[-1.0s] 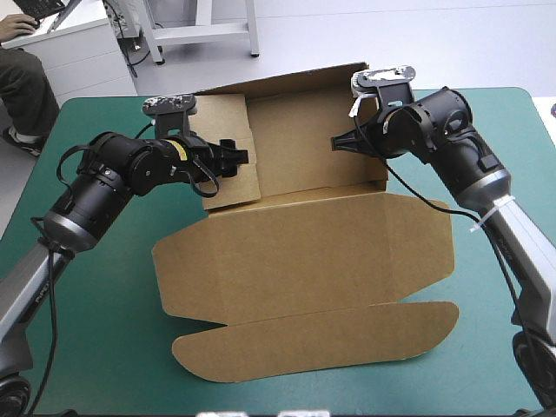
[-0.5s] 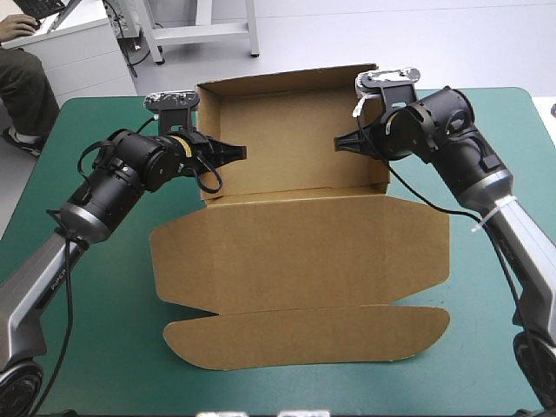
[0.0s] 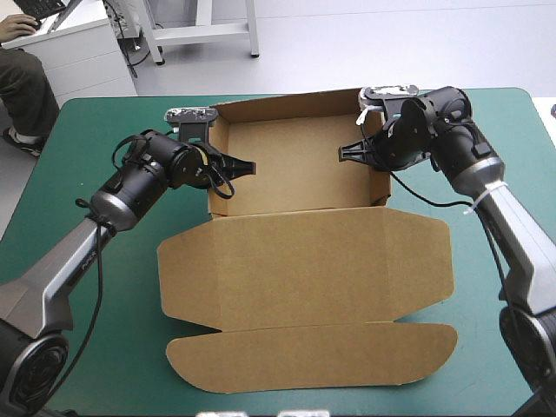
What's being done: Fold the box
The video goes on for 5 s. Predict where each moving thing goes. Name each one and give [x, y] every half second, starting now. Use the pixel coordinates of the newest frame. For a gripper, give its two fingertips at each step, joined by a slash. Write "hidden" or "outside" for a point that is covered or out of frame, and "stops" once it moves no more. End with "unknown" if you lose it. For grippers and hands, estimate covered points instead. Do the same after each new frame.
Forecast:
brown cardboard box: [307, 249] [304, 275] [302, 277] [303, 281] [304, 280] [304, 280] [304, 280] [304, 280] [304, 280] [312, 273] [346, 245]
left gripper: [215, 166]/[220, 166] [223, 189]/[228, 189] [227, 191]/[232, 191] [226, 199]/[236, 200] [211, 204]/[244, 209] [211, 177]/[249, 182] [198, 138]/[238, 144] [156, 138]/[197, 143] [117, 234]/[154, 248] [85, 268]/[123, 270] [66, 274]/[105, 274]
right gripper: [372, 155]/[378, 155] [367, 181]/[372, 181] [365, 189]/[370, 189] [361, 200]/[380, 198] [349, 202]/[393, 200] [346, 185]/[393, 182] [355, 156]/[403, 155] [359, 167]/[407, 165] [347, 191]/[390, 190] [355, 192]/[386, 189] [401, 160]/[407, 159]

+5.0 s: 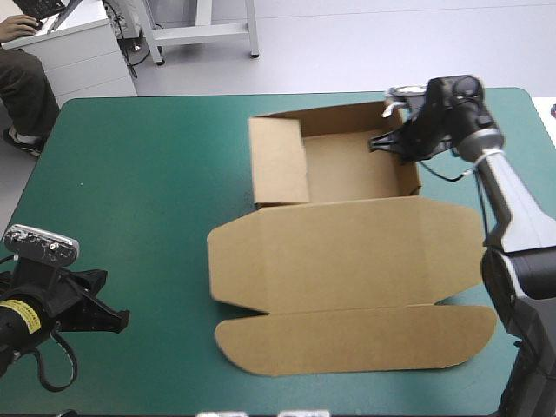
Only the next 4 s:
brown cardboard box: [347, 245] [456, 223] [480, 235] [480, 240] stops
left gripper: [66, 274]/[105, 275] [62, 277]/[101, 277] [61, 275]/[99, 275] [60, 275]/[98, 275] [50, 269]/[89, 269] [47, 262]/[86, 262] [70, 277]/[89, 277] [89, 294]/[97, 294] [86, 303]/[93, 305]
right gripper: [401, 160]/[407, 159] [542, 160]/[548, 161] outside [551, 177]/[554, 186] outside [476, 179]/[514, 180] [452, 215]/[472, 213] [457, 256]/[466, 253] [468, 293]/[477, 290]

